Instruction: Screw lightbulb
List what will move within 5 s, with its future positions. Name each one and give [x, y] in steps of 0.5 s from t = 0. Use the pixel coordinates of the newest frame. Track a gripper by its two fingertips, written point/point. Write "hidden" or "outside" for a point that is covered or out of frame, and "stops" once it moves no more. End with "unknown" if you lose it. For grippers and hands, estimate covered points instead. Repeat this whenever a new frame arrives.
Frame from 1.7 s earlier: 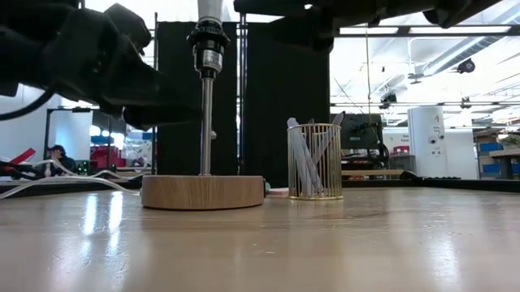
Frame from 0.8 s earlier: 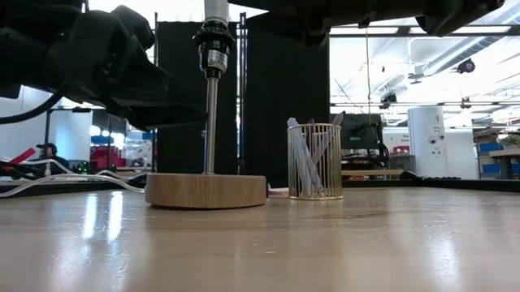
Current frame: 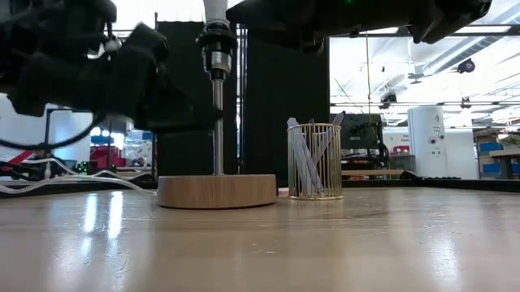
table lamp with round wooden base: [218, 134] [218, 134] [217, 133] [214, 131] [217, 128] [220, 117] [224, 106] [226, 100] [220, 99] [214, 103] [214, 105]
white lightbulb: [215, 3] [217, 4] [220, 4] [229, 4] [227, 4] hidden hidden hidden hidden [248, 1] [245, 0]
robot's left gripper: [221, 126]/[222, 119] [225, 90]/[228, 77] [235, 77]/[238, 69] [236, 77]/[240, 70] [237, 72]/[240, 64] [259, 22]/[253, 5] outside [263, 25]/[264, 12] [243, 38]/[252, 34] [240, 51]/[249, 49] [243, 50]/[251, 48]
robot's right gripper: [227, 14]/[247, 31] outside/[239, 17] outside/[235, 14] outside/[229, 16] outside/[219, 9] outside outside outside outside outside/[251, 3] outside

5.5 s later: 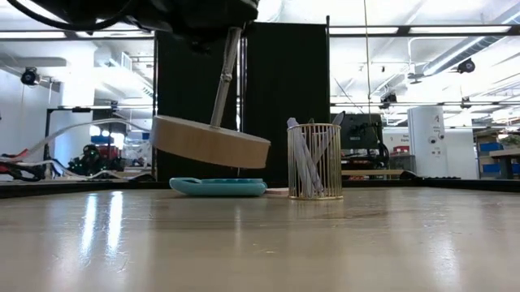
table lamp with round wooden base: [218, 101] [229, 113] [225, 97] [211, 103] [201, 113] [204, 113] [200, 102] [204, 103] [213, 107] [225, 123] [227, 126]
robot's left gripper: [256, 24]/[255, 14] [283, 10]/outside [265, 25]/[267, 14] [239, 50]/[247, 45] [229, 63]/[237, 62] [230, 63]/[238, 63] [229, 50]/[234, 48] [240, 25]/[238, 19] [251, 29]/[248, 20] [254, 28]/[249, 9] [257, 32]/[250, 13]
robot's right gripper: outside outside outside outside outside/[250, 5] [228, 0]/[244, 13] outside outside outside outside outside

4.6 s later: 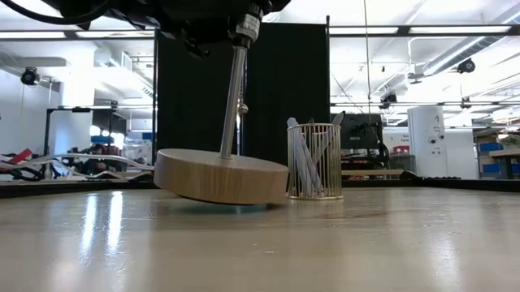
table lamp with round wooden base: [227, 127] [227, 126] [227, 124] [226, 108] [220, 105] [217, 104] [212, 109] [212, 109] [213, 97] [228, 101] [238, 113]
robot's left gripper: [255, 28]/[247, 8] [261, 34]/[255, 15] [261, 46]/[257, 36] [256, 41]/[256, 37] [250, 52]/[252, 49] [240, 59]/[243, 57] [236, 65]/[240, 63] [238, 63]/[241, 62] [249, 35]/[249, 30] [271, 6]/outside [284, 16]/outside
robot's right gripper: outside outside outside outside outside outside outside/[241, 8] outside/[234, 3] outside outside outside

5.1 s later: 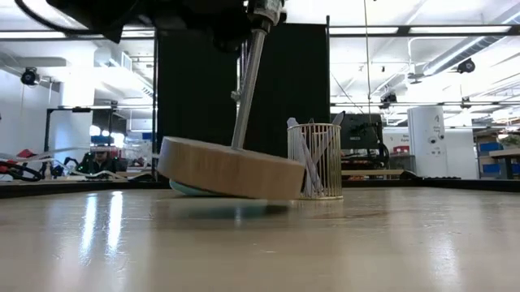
table lamp with round wooden base: [239, 118] [236, 118] [233, 121] [229, 117] [229, 114] [227, 116] [225, 117] [228, 121] [240, 124] [248, 126] [251, 126]
white lightbulb: hidden hidden hidden [317, 1] [344, 74] [373, 140] [398, 170] [400, 170] [401, 170] [404, 170] [409, 170]
robot's left gripper: [285, 12]/outside [282, 23]/[272, 2] [276, 20]/[270, 6] [273, 21]/[266, 8] [274, 19]/[267, 4] [274, 21]/[267, 6] [273, 24]/[266, 9] [273, 30]/[268, 15] [281, 41]/[281, 30] [292, 46]/[296, 37] [297, 58]/[304, 48]
robot's right gripper: outside outside outside outside [347, 90]/[350, 90] [374, 154]/[381, 153] [405, 188]/[414, 185] [400, 184]/[415, 180] [393, 165]/[413, 161] [384, 118]/[402, 118] [376, 103]/[394, 105]

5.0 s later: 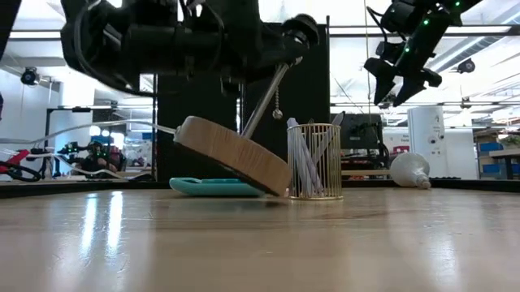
table lamp with round wooden base: [251, 126] [238, 131] [230, 134] stops
robot's left gripper: [297, 58]/[304, 48] [286, 79]/[293, 73] [250, 95]/[252, 91] [209, 78]/[203, 68] [165, 74]/[153, 56] [148, 80]/[133, 63] [135, 84]/[119, 68] [120, 56]/[88, 35] [133, 81]/[112, 63] [124, 74]/[96, 53] [126, 91]/[100, 71]
robot's right gripper: [376, 103]/[394, 105] [372, 104]/[389, 106] [371, 104]/[389, 106] [363, 89]/[378, 93] [361, 55]/[364, 64] [377, 61]/[374, 71] [406, 48]/[395, 61] [417, 72]/[403, 83] [417, 73]/[402, 82] [416, 74]/[402, 85] [414, 82]/[402, 93]

